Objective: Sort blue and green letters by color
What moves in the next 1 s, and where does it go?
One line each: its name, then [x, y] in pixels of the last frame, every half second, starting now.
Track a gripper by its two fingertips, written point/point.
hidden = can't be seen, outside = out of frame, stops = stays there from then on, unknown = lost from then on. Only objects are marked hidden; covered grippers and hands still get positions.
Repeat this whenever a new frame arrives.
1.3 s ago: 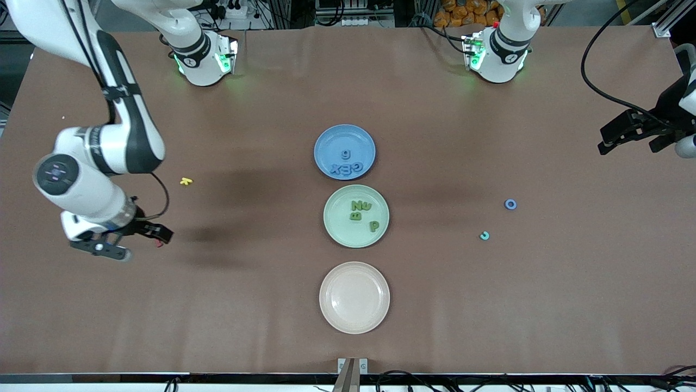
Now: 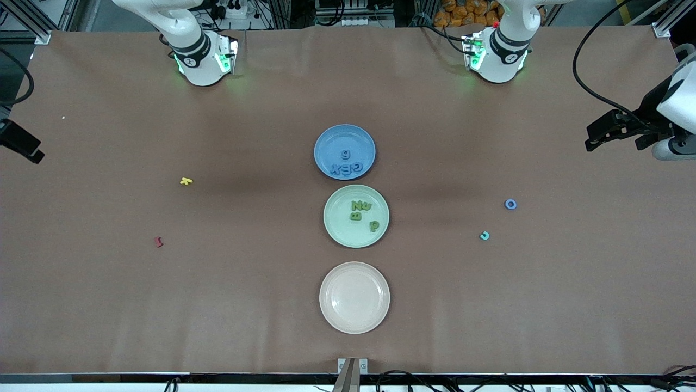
robot's right gripper: outside/[40, 160] [14, 144]/[59, 157] [20, 145]/[63, 157]

